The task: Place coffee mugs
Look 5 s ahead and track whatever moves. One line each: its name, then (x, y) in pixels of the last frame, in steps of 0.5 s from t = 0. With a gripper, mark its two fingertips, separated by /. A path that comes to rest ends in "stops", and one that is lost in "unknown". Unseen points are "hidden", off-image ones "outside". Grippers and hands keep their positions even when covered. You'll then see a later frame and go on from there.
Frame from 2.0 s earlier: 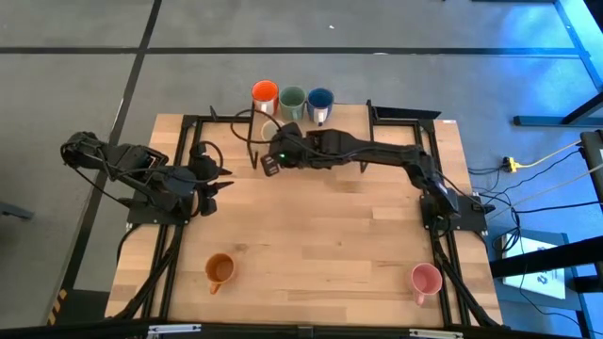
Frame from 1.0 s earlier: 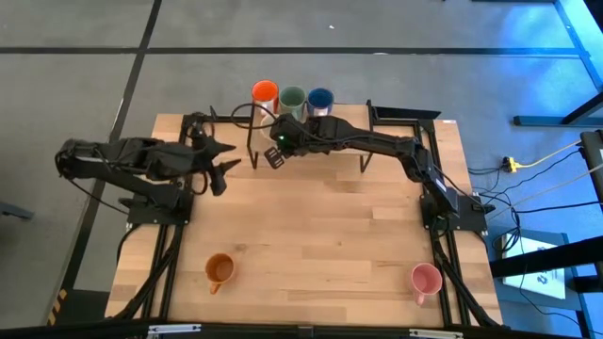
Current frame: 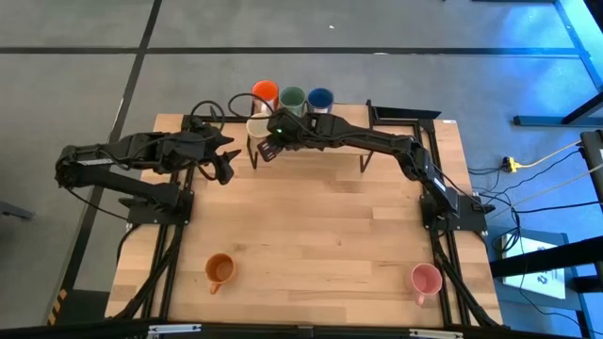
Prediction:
pink mug: (425, 281) (425, 281) (425, 281) (425, 281) (425, 281) (425, 281) (425, 281) (425, 281) (425, 281) (420, 277) (405, 273)
robot's left gripper: (234, 140)/(241, 150) (236, 148)/(241, 159) (245, 145)/(251, 154) (242, 127)/(250, 135) (239, 120)/(247, 127) (233, 145)/(237, 154) (236, 172)/(237, 181) (239, 177)/(242, 185) stops
robot's right gripper: (269, 140)/(277, 135) (276, 143)/(286, 134) (283, 136)/(292, 127) (277, 141)/(287, 132) (268, 143)/(277, 135) (276, 174)/(284, 163) (319, 252)/(327, 239) (381, 295)/(393, 287) (410, 310)/(424, 305) (411, 302)/(424, 299) (410, 291)/(411, 291)

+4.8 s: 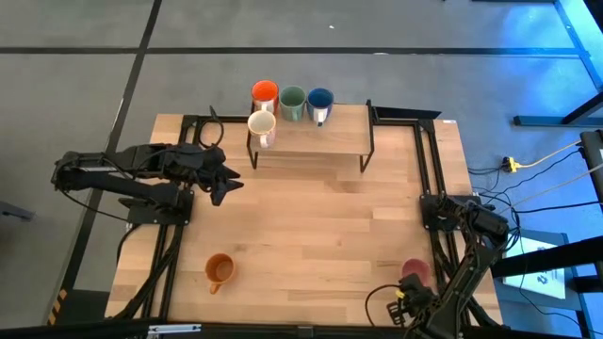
pink mug: (416, 275) (389, 269) (357, 225) (325, 181) (305, 143) (303, 132) (296, 132) (290, 131) stops
robot's left gripper: (241, 176)/(243, 185) (241, 176)/(243, 185) (241, 176)/(243, 185) (239, 176)/(241, 186) (239, 176)/(241, 186) (239, 176)/(241, 186) (239, 176)/(241, 186) (239, 176)/(241, 186) (239, 176)/(241, 186) (234, 204)/(231, 214) (220, 242)/(215, 254)
robot's right gripper: (412, 297)/(417, 295) (397, 285)/(399, 284) (350, 265)/(351, 264) (310, 205)/(311, 205) (306, 167)/(307, 167) (301, 154)/(303, 153) (294, 153)/(296, 153) (285, 148)/(295, 147) (284, 143)/(295, 139) (281, 193)/(290, 184) (294, 280)/(301, 269)

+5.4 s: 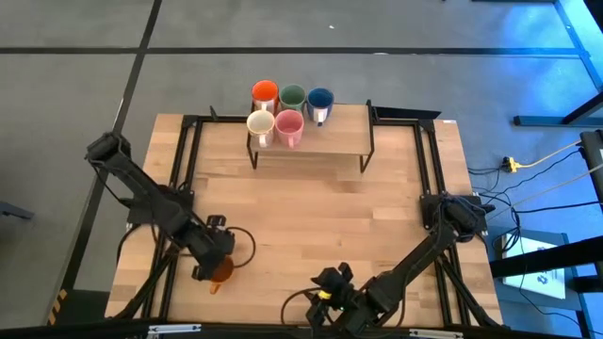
brownish orange mug: (220, 270) (242, 263) (269, 251) (287, 242) (287, 242) (287, 242) (287, 242) (287, 240) (288, 235) (304, 201) (316, 152)
robot's left gripper: (225, 249)/(222, 261) (232, 258)/(231, 259) (276, 229)/(276, 230) (289, 227)/(289, 230) (269, 232)/(267, 240) (220, 230)/(218, 237) (210, 225)/(208, 233) (210, 225)/(208, 232) (210, 225)/(208, 233) (203, 229)/(200, 236) (207, 225)/(205, 232)
robot's right gripper: (302, 291)/(311, 280) (300, 298)/(308, 287) (301, 302)/(309, 292) (307, 311)/(314, 301) (298, 307)/(306, 296) (278, 276)/(288, 268) (285, 267)/(295, 260) (285, 259)/(295, 253) (290, 250)/(291, 249) (303, 221)/(304, 220) (314, 168)/(316, 168)

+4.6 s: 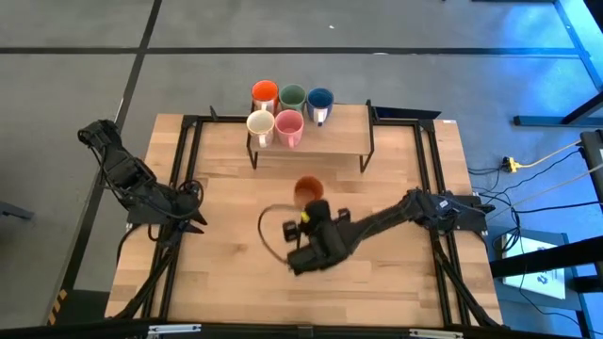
brownish orange mug: (308, 193) (318, 142) (317, 130) stops
robot's left gripper: (206, 227)/(203, 234) (207, 225)/(205, 232) (208, 225)/(205, 232) (208, 225)/(205, 232) (208, 225)/(205, 232) (218, 238)/(214, 243) (229, 222)/(229, 222) (234, 209)/(234, 210) (241, 198)/(241, 199) (240, 197)/(240, 198) (237, 201)/(237, 202)
robot's right gripper: (306, 210)/(308, 210) (317, 160)/(318, 160) (316, 145)/(318, 145) (313, 147)/(315, 147) (309, 147)/(320, 145) (295, 193)/(304, 186) (322, 208)/(322, 207) (360, 205)/(360, 204) (381, 203)/(381, 202) (387, 208)/(386, 206) (383, 212)/(382, 210)

